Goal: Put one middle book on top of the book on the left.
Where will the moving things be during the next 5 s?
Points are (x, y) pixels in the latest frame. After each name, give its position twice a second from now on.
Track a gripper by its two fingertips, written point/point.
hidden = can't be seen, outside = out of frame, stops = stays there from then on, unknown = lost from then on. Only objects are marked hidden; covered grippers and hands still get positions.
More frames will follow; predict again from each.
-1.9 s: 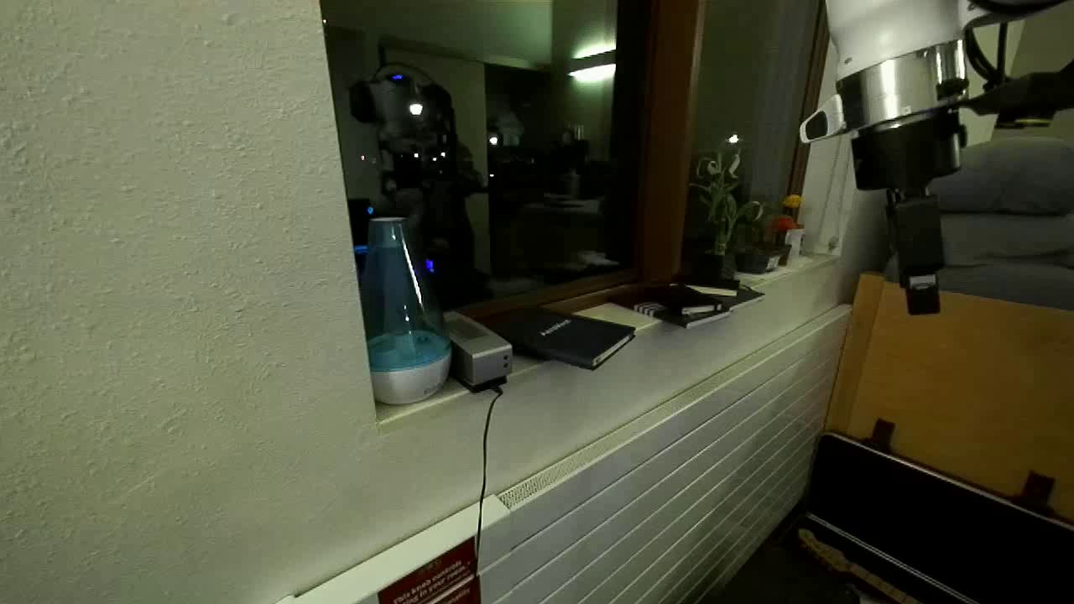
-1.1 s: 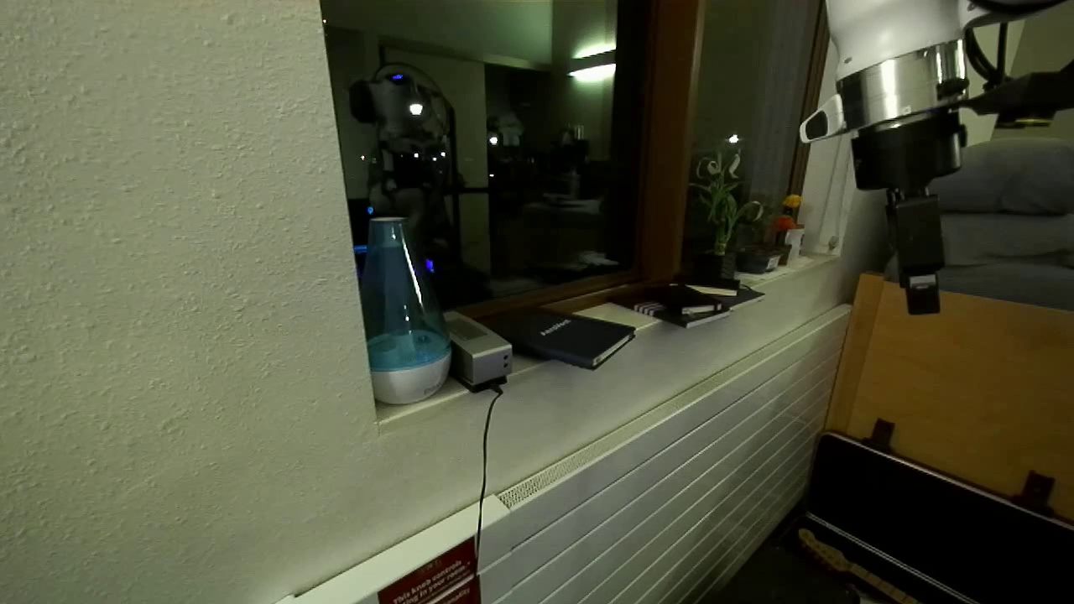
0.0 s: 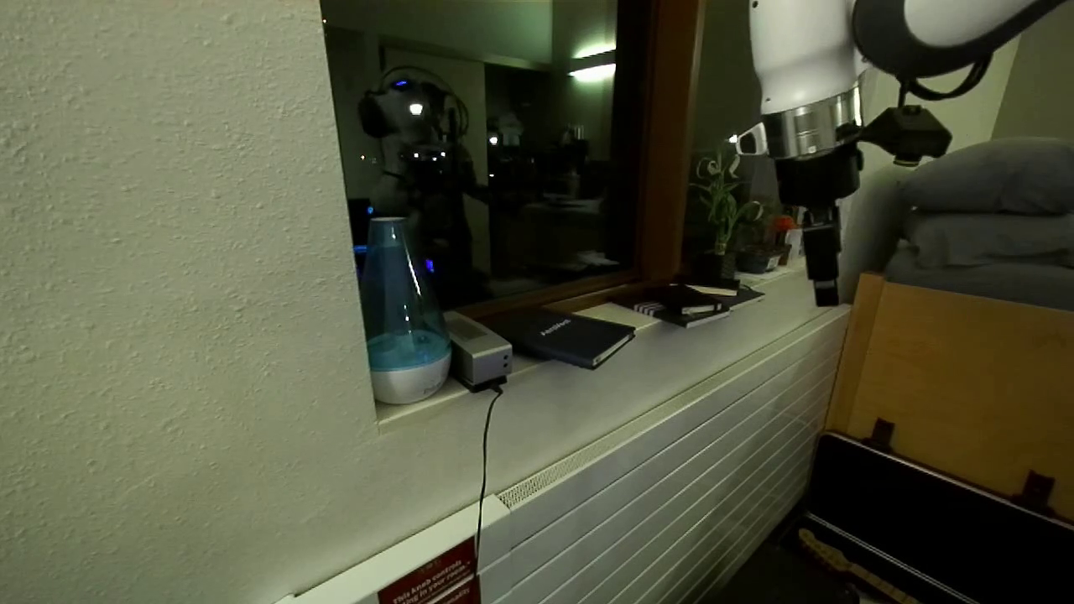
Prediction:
dark book with curved stripes: (668, 307) (668, 307) (668, 307) (668, 307) hidden hidden hidden hidden (660, 295) (640, 287) (629, 284)
small black notebook: (681, 299) (681, 299) (681, 299) (681, 299) hidden hidden hidden hidden (660, 290) (640, 276) (626, 268)
gripper: (830, 269)/(828, 302) (773, 257)/(771, 292) (745, 278)/(750, 318) (723, 297)/(736, 341) (708, 293)/(720, 339) (698, 302)/(705, 347) (697, 316)/(699, 338) (696, 317)/(697, 324) (678, 287)/(677, 293) (647, 262)/(647, 267) (636, 255)/(637, 259)

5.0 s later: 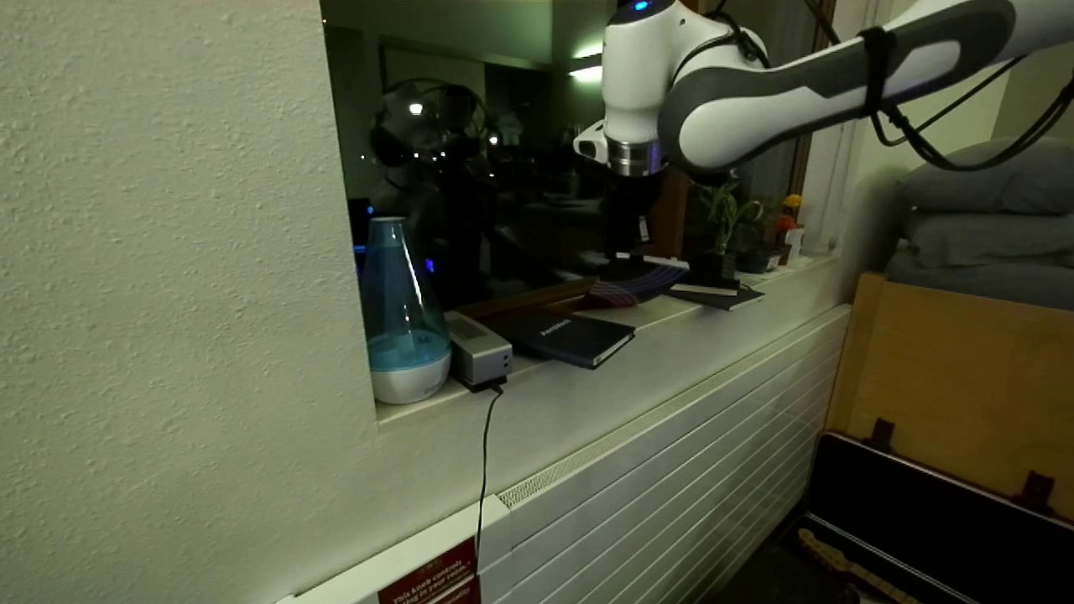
dark book with curved stripes: (629, 284) (623, 274) (629, 271) (638, 273) (636, 268) (635, 257) (636, 243) (629, 255) stops
small black notebook: (626, 268) (620, 254) (624, 242) (629, 240) (626, 235) (624, 223) (624, 208) (619, 215) (616, 218) (620, 211) (620, 223)
gripper: (636, 255)/(637, 259) (630, 235)/(631, 239) (634, 215)/(634, 218) (648, 230)/(646, 231) (642, 228)/(639, 229) (638, 207)/(635, 209) (639, 192)/(635, 193) (633, 202)/(629, 204) (628, 206)/(623, 207) (633, 196)/(629, 198) (638, 186)/(633, 188)

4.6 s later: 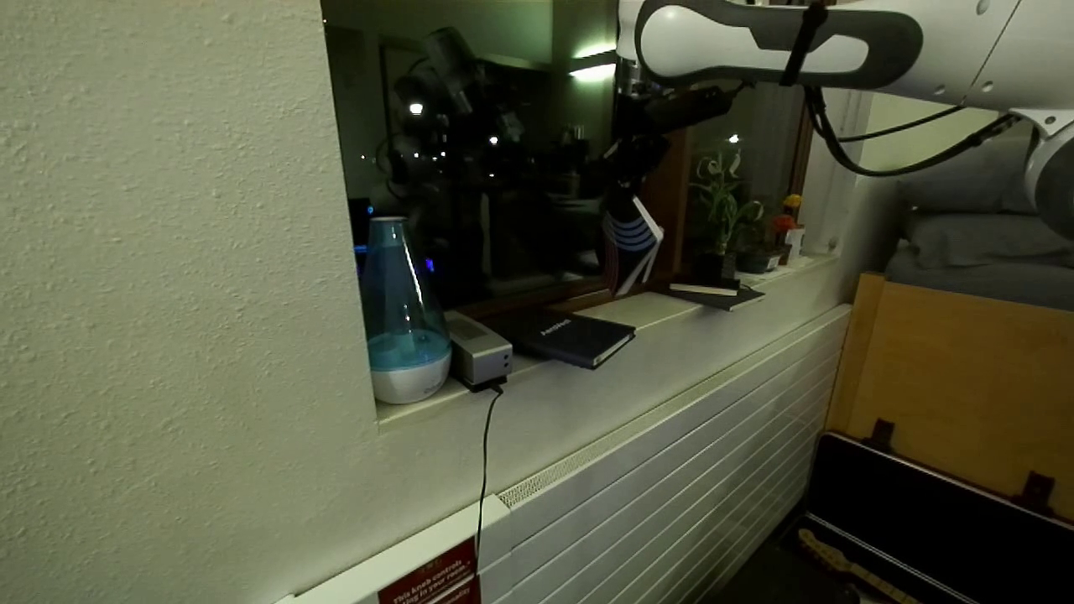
dark book with curved stripes: (631, 247) (632, 254) (633, 262) (635, 269) (637, 276) (630, 282) (618, 291) (607, 297) (597, 303) stops
small black notebook: (621, 210) (620, 227) (620, 244) (619, 255) hidden hidden hidden hidden (607, 300) stops
gripper: (635, 194)/(630, 195) (638, 186)/(633, 188) (633, 209)/(629, 212) (626, 250)/(623, 254) (620, 273)/(617, 278) (601, 279)/(599, 284) (564, 280)/(563, 285) (554, 269)/(554, 274) (589, 282)/(589, 299) (640, 285)/(641, 317) (637, 284)/(641, 317)

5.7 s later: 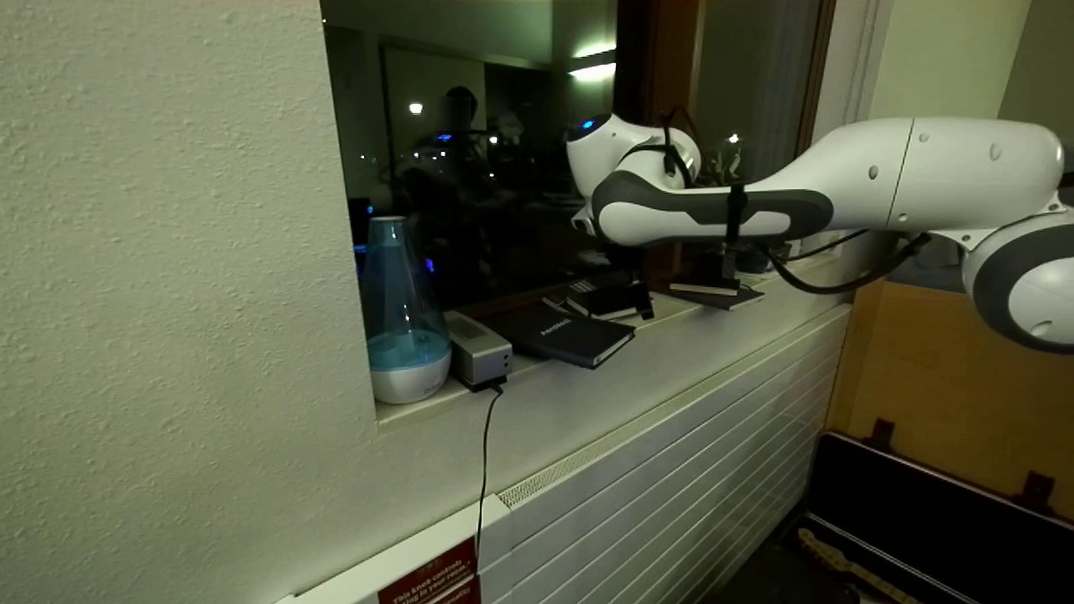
small black notebook: (607, 300) (607, 300) (607, 300) (607, 300) (607, 300) (606, 299) (604, 297) (602, 294) (601, 288) (602, 270) (603, 258)
gripper: (644, 284)/(649, 315) (634, 275)/(637, 305) (628, 276)/(631, 306) (635, 274)/(637, 304) (627, 282)/(631, 311) (623, 290)/(629, 322) (619, 287)/(626, 315) (618, 292)/(621, 308) (619, 289)/(621, 300) (617, 262)/(619, 271) (610, 243)/(611, 251)

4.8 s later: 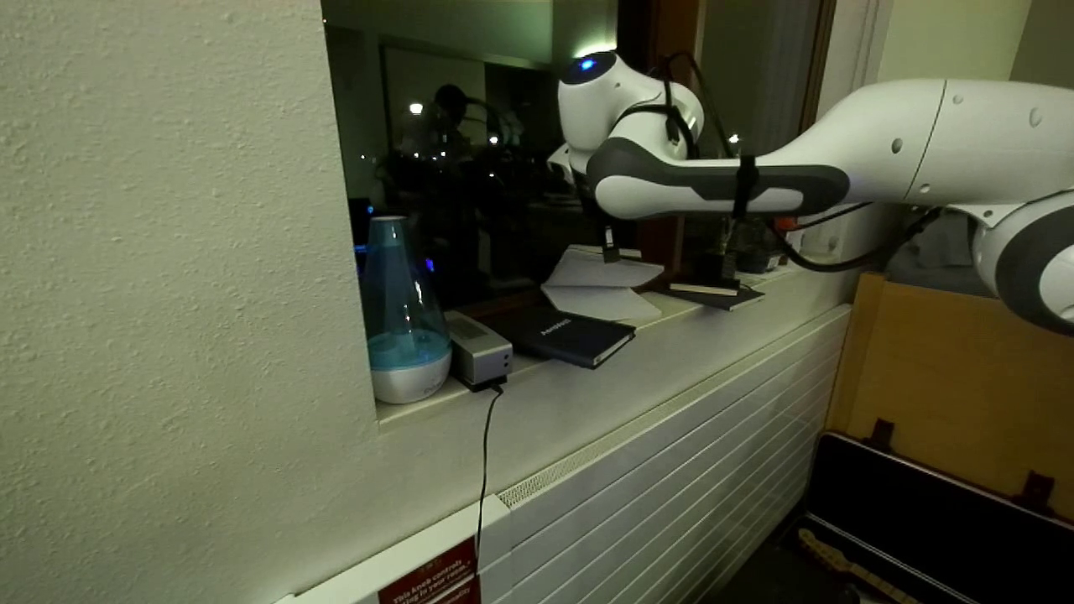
dark book with curved stripes: (601, 290) (607, 296) (613, 301) stops
small black notebook: (602, 255) (604, 262) (606, 269) (611, 305) (611, 305) (611, 305) (611, 305) (607, 303) (603, 294) (596, 275) (567, 267)
gripper: (612, 248)/(613, 256) (611, 243)/(612, 251) (612, 249)/(613, 257) (624, 263)/(625, 271) (628, 262)/(632, 282) (625, 281)/(632, 313) (623, 294)/(628, 317) (624, 301)/(625, 308) (622, 291)/(623, 293) (616, 260)/(616, 261) (601, 245)/(601, 246)

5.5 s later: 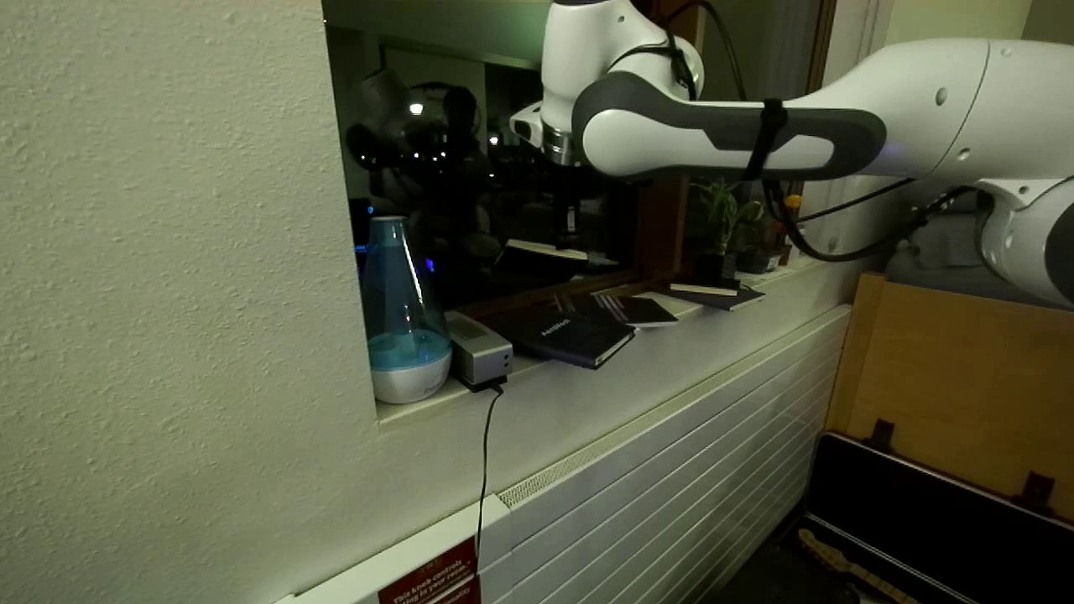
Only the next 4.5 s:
small black notebook: (540, 260) (515, 276) (521, 300) (523, 309) (517, 311) stops
gripper: (564, 244)/(564, 245) (539, 259)/(539, 260) (543, 281)/(543, 281) (547, 290)/(548, 290) (536, 287)/(536, 288) (530, 288)/(531, 290) (536, 280)/(547, 301) (593, 284)/(608, 317) (634, 292)/(641, 323) (658, 297)/(660, 326)

